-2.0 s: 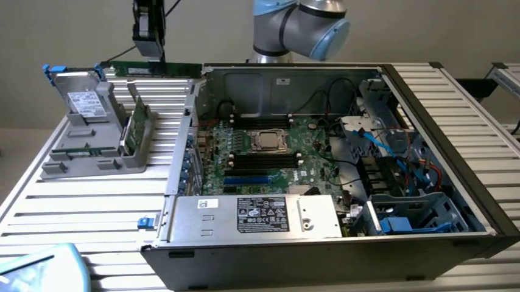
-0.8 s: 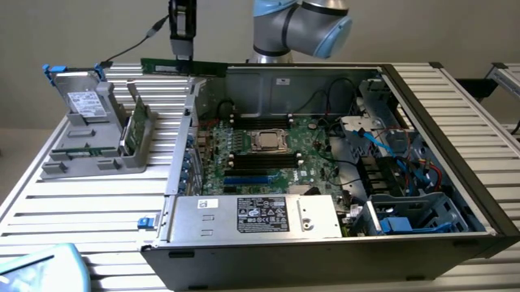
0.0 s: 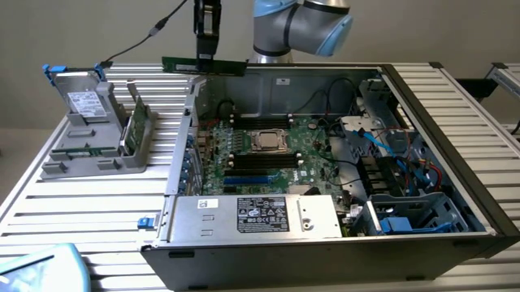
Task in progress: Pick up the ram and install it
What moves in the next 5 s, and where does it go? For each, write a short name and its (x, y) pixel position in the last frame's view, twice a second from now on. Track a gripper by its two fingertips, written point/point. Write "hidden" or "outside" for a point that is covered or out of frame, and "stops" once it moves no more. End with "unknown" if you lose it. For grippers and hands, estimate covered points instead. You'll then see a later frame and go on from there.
green RAM stick: (205, 67) (211, 66) (218, 66) (225, 66) (233, 65) (241, 65) (249, 64) (255, 63) (257, 63) stops
gripper: (206, 67)/(206, 68) (213, 66)/(213, 67) (220, 66)/(220, 67) (225, 66)/(226, 67) (231, 66)/(231, 67) (239, 66)/(239, 67) (249, 65)/(249, 66) (255, 64)/(256, 65) stops

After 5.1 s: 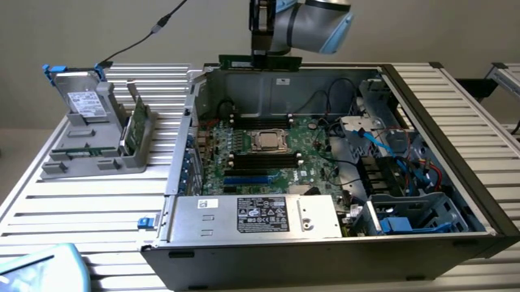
green RAM stick: (260, 63) (267, 63) (275, 64) (277, 67) (278, 70) (278, 74) (277, 79) (275, 83) (273, 87) stops
gripper: (259, 63)/(259, 64) (267, 63)/(267, 65) (275, 64)/(275, 65) (277, 66)/(277, 68) (277, 70)/(277, 71) (277, 74)/(277, 75) (275, 79)/(275, 80) (274, 83)/(274, 84) (272, 87)/(272, 88) stops

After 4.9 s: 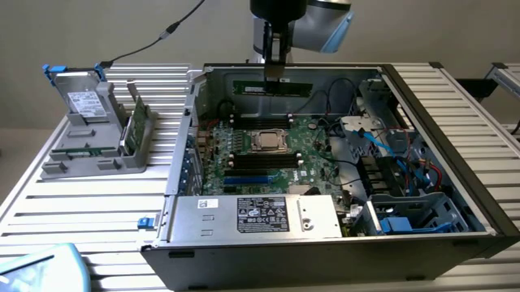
green RAM stick: (272, 88) (272, 88) (273, 90) (273, 93) (272, 97) (272, 101) (272, 105) (271, 108) (271, 110) (270, 113) (270, 115)
gripper: (271, 88)/(271, 90) (271, 88)/(271, 90) (271, 89)/(271, 90) (271, 93)/(271, 95) (271, 98)/(271, 99) (270, 102)/(270, 103) (271, 105)/(271, 106) (271, 107)/(272, 108) (271, 109)/(271, 110) (270, 111)/(270, 113) (270, 115)/(270, 117)

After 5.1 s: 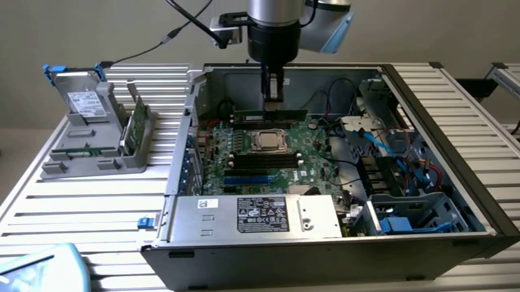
green RAM stick: (270, 116) (270, 119) (270, 122) (270, 125) (269, 129) (269, 132) (268, 135) (268, 139) (268, 142) (267, 146) (267, 148)
gripper: (270, 116)/(270, 117) (269, 119)/(270, 121) (269, 122)/(269, 124) (269, 125)/(269, 126) (269, 128)/(269, 129) (269, 131)/(269, 133) (268, 135)/(268, 136) (268, 138)/(268, 139) (267, 141)/(267, 142) (267, 144)/(267, 146) (266, 147)/(266, 149)

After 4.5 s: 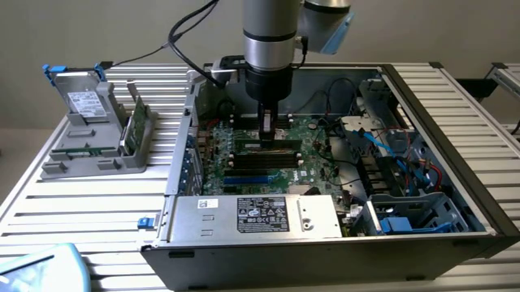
green RAM stick: (267, 146) (267, 148) (267, 149) (267, 151) (267, 153) (266, 154) stops
gripper: (267, 144)/(267, 146) (266, 147)/(266, 149) (266, 150)/(266, 152) (266, 151)/(266, 152) (266, 152)/(266, 153) (266, 153)/(266, 155) stops

